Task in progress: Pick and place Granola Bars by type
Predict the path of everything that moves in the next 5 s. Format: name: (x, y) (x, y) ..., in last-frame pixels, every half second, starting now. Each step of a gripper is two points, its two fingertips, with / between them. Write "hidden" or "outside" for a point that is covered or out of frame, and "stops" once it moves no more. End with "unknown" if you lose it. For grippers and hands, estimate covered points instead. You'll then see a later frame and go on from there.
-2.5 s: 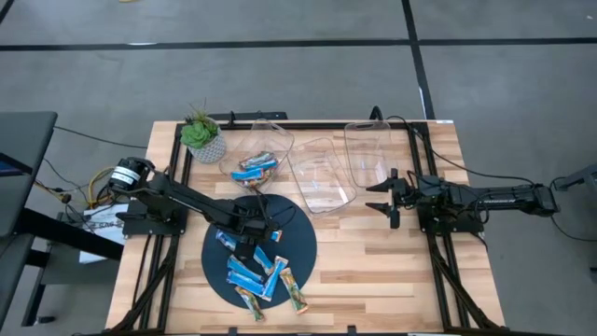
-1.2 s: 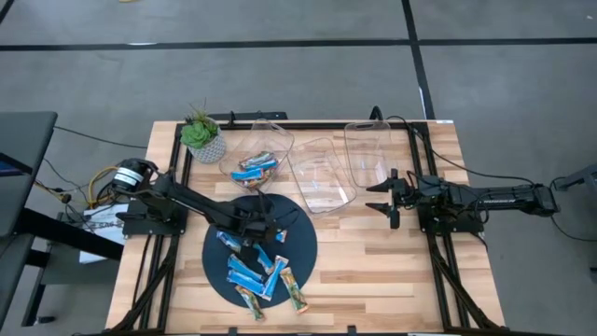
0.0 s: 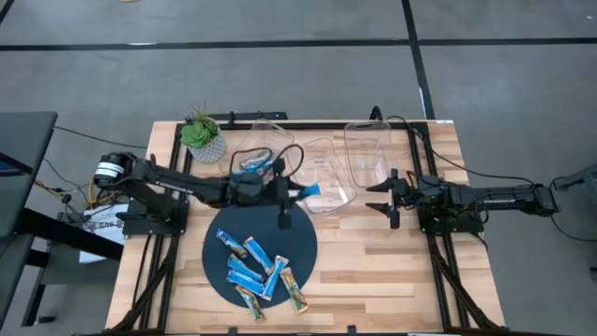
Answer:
blue granola bar: (304, 192) (317, 175) (323, 174) (323, 184) (324, 190) stops
robot's left gripper: (312, 189)/(313, 193) (320, 169)/(321, 172) (325, 171)/(325, 174) (321, 175)/(321, 182) (325, 174)/(324, 184) (320, 201)/(317, 211) (287, 247)/(281, 256) (270, 274)/(262, 283) (267, 265)/(260, 274) (265, 254)/(259, 262) (267, 255)/(262, 264)

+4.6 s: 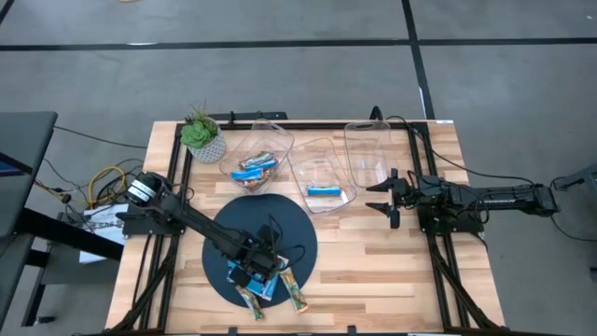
blue granola bar: hidden hidden hidden (282, 249) (295, 225) (298, 192) (302, 161) (310, 174) (316, 185) (321, 195) (324, 198)
robot's left gripper: (265, 253)/(260, 262) (267, 255)/(262, 264) (269, 260)/(267, 263) (285, 252)/(284, 255) (305, 222)/(304, 226) (308, 199)/(308, 203) (313, 163)/(313, 166) (320, 174)/(320, 177) (321, 181)/(320, 184) (323, 179)/(321, 189) (325, 193)/(323, 203)

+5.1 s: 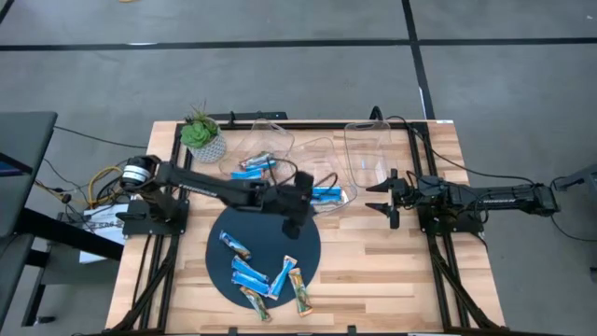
blue granola bar: (282, 277) (282, 277) (282, 277) (282, 277) (282, 277) (282, 278) (286, 278) (299, 279) (322, 250) (329, 223) (325, 206)
green granola bar: (300, 292) (300, 292) (300, 292) (300, 292) (300, 292) (300, 292) (302, 295) (305, 302) stops
robot's left gripper: (322, 200)/(319, 211) (289, 250)/(284, 260) (278, 265)/(280, 276) (279, 276)/(284, 286) (278, 273)/(282, 281) (279, 275)/(284, 283) (282, 277)/(285, 282) (299, 281)/(300, 284) (327, 260)/(327, 262) (335, 195)/(336, 197) (314, 174)/(315, 176)

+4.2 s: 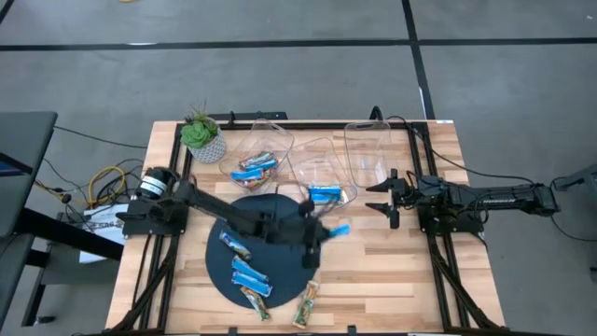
blue granola bar: (332, 233) (328, 217) (323, 200) (319, 183) stops
robot's left gripper: (335, 234)/(335, 236) (329, 179)/(329, 181) (313, 177)/(314, 179) (313, 176)/(315, 185) (324, 200)/(322, 212) (304, 249)/(297, 258) (278, 267)/(271, 277) (256, 304)/(248, 314) (262, 305)/(253, 315) (266, 305)/(257, 314) (267, 308)/(261, 314)

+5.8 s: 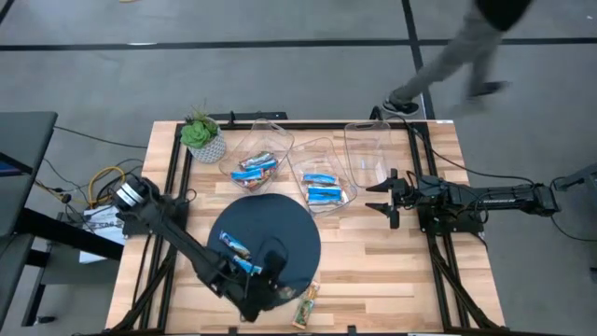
green granola bar: (278, 289) (297, 237) (305, 175) (310, 175) (316, 175) (320, 175) hidden hidden hidden (324, 184) (324, 184)
robot's left gripper: (285, 288)/(283, 292) (302, 236)/(301, 241) (311, 176)/(311, 180) (305, 151)/(306, 155) (319, 162)/(319, 166) (326, 172)/(326, 176) (325, 170)/(325, 180) (332, 180)/(331, 190) (328, 236)/(328, 248) (305, 276)/(308, 287) (304, 286)/(310, 296)

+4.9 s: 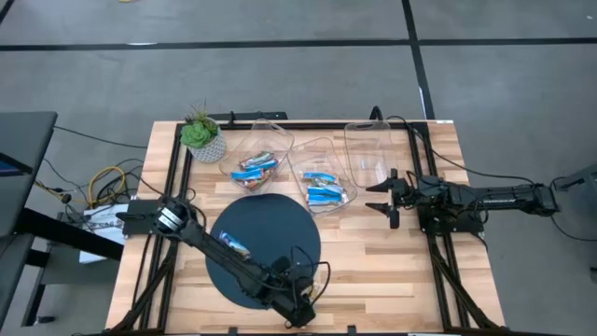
green granola bar: (306, 304) (306, 304) (307, 305) (308, 306) hidden hidden hidden hidden hidden (326, 195) (326, 195)
robot's left gripper: (304, 285)/(309, 295) (306, 292)/(312, 301) (306, 297)/(312, 306) (308, 300)/(313, 307) (316, 308)/(317, 311) (342, 265)/(343, 268) (336, 201)/(337, 204) (326, 181)/(326, 184) (325, 183)/(325, 192) (297, 221)/(292, 232) (260, 237)/(255, 249)

